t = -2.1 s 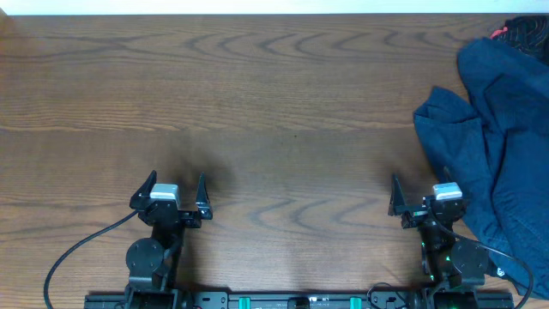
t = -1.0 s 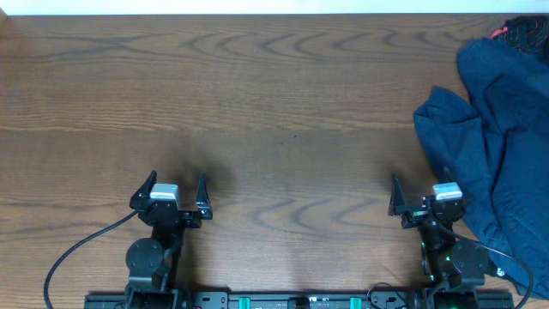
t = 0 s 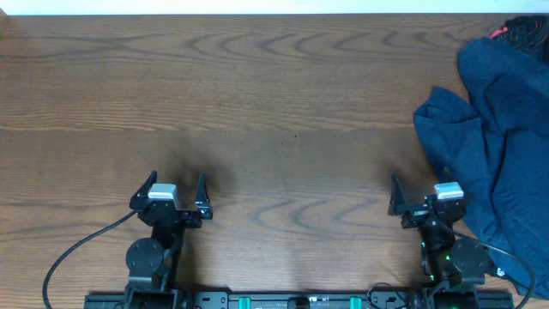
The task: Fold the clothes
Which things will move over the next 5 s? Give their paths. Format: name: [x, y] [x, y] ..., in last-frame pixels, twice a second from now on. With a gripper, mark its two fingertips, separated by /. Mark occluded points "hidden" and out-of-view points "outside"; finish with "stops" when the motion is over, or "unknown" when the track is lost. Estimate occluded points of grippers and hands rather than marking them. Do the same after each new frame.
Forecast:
navy blue shorts: [496, 167] [496, 167] [496, 167] [496, 167] [496, 167] [496, 167] [496, 167] [495, 165] [482, 159] [443, 153] [399, 152]
large blue garment: [502, 159] [502, 159] [502, 159] [502, 159] [502, 159] [502, 159] [502, 159] [502, 159] [500, 159] [493, 161] [487, 163]
robot's left gripper: [158, 174]/[203, 176] [157, 188]/[202, 187] [169, 188]/[212, 189] [173, 188]/[215, 189] stops
robot's right gripper: [395, 175]/[443, 169] [416, 179]/[466, 184] [415, 170]/[462, 179] [493, 196]/[531, 227] [498, 209]/[534, 238] [497, 221]/[523, 238] [516, 226]/[516, 226] [516, 170]/[516, 170] [400, 164]/[400, 164] [321, 157]/[321, 157] [259, 152]/[295, 140]

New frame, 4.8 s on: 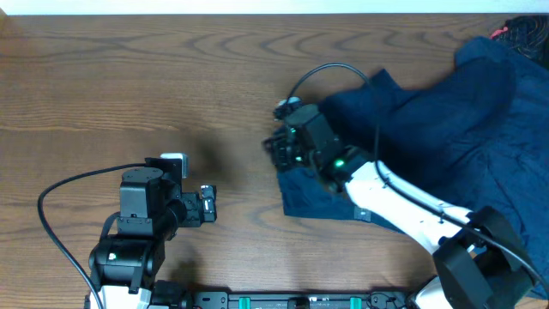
navy blue shorts: [403, 150] [392, 154] [390, 154] [389, 155] [367, 157] [281, 156] [244, 156] stops
robot's left gripper: [173, 188]/[215, 189] [186, 179]/[226, 179] [242, 182]/[272, 179] [283, 202]/[301, 199] [259, 205]/[259, 205] [139, 136]/[142, 134] [186, 165]/[203, 151] [239, 190]/[257, 185] [226, 241]/[246, 237] [219, 240]/[240, 237] [220, 238]/[240, 235]
robot's right gripper: [261, 145]/[279, 138] [327, 132]/[368, 131] [399, 149]/[444, 161] [401, 150]/[446, 162] [401, 153]/[446, 165] [401, 156]/[446, 167] [370, 125]/[406, 126] [337, 118]/[368, 114] [395, 164]/[405, 166] [382, 180]/[391, 181] [405, 153]/[416, 155]

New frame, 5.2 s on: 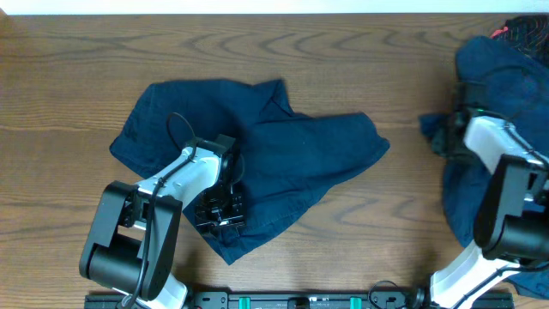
navy blue shorts: [241, 156] [241, 156] [241, 156] [241, 156] [241, 156] [241, 156] [257, 152] [284, 144] stops
robot's right gripper: [450, 151]/[462, 156] [497, 132]/[512, 145] [434, 106]/[451, 114] [343, 91]/[367, 84] [291, 97]/[310, 88] [280, 105]/[297, 96] [279, 111]/[279, 111] [328, 70]/[329, 70] [361, 79]/[374, 76] [343, 95]/[356, 94] [324, 96]/[338, 94]

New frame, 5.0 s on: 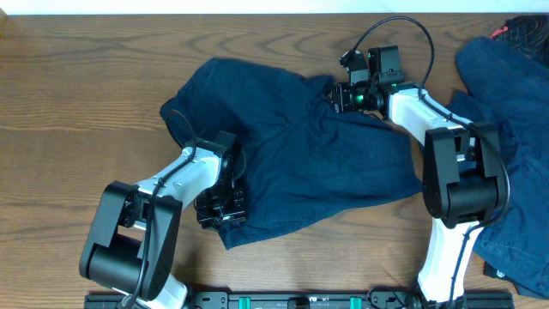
navy blue shorts: [286, 148] [286, 147] [287, 148] [287, 148] [287, 148] [317, 154] [319, 158] [319, 158] [321, 158] [320, 162] [319, 165]
robot's left gripper: [222, 229]/[243, 226] [222, 229]/[243, 226] [222, 229]/[243, 226] [222, 229]/[243, 226] [222, 229]/[243, 226] [223, 228]/[243, 225] [223, 228]/[243, 225] [232, 167]/[250, 164] [241, 153]/[257, 149] [232, 168]/[249, 164] [231, 166]/[248, 163]
robot's right gripper: [324, 96]/[338, 94] [312, 77]/[321, 72] [324, 91]/[336, 90] [329, 91]/[344, 89] [335, 92]/[335, 92] [390, 49]/[390, 49] [412, 102]/[415, 101] [409, 85]/[435, 81] [413, 105]/[432, 110] [383, 107]/[401, 114] [356, 101]/[377, 105]

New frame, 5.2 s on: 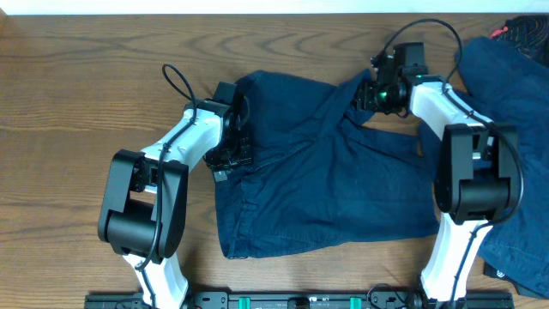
navy blue shorts: [318, 167] [318, 166] [321, 162] [324, 158] [325, 156] [325, 153] [322, 159] stops
robot's right gripper: [353, 98]/[370, 100] [377, 71]/[377, 71] [415, 47]/[433, 42] [371, 53]/[394, 51] [355, 64]/[382, 64] [372, 57]/[372, 57] [363, 95]/[368, 93] [376, 132]/[379, 130] [371, 134]/[376, 133] [390, 53]/[418, 57] [371, 71]/[380, 75]

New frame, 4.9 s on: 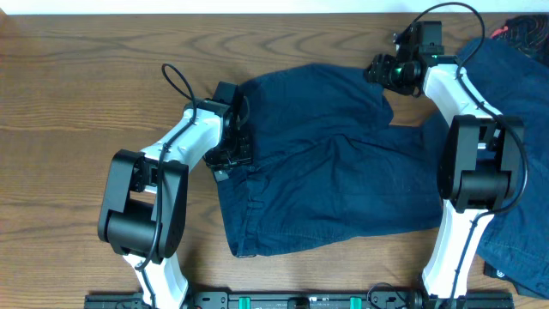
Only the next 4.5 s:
navy blue shorts: [322, 160] [323, 160] [323, 157] [321, 158] [320, 158] [319, 158] [310, 157] [298, 156] [291, 158] [289, 159]
robot's left gripper: [230, 166]/[248, 163] [230, 166]/[248, 163] [230, 166]/[248, 163] [221, 167]/[240, 164] [222, 163]/[242, 158] [235, 182]/[257, 175] [252, 184]/[253, 184] [227, 160]/[228, 160] [214, 164]/[215, 164] [213, 164]/[214, 164]
robot's right gripper: [368, 71]/[386, 79] [370, 60]/[370, 60] [399, 45]/[420, 51] [401, 83]/[431, 88] [397, 141]/[424, 145] [399, 153]/[427, 157] [401, 154]/[429, 158] [403, 156]/[432, 160] [401, 165]/[429, 170] [392, 166]/[418, 171]

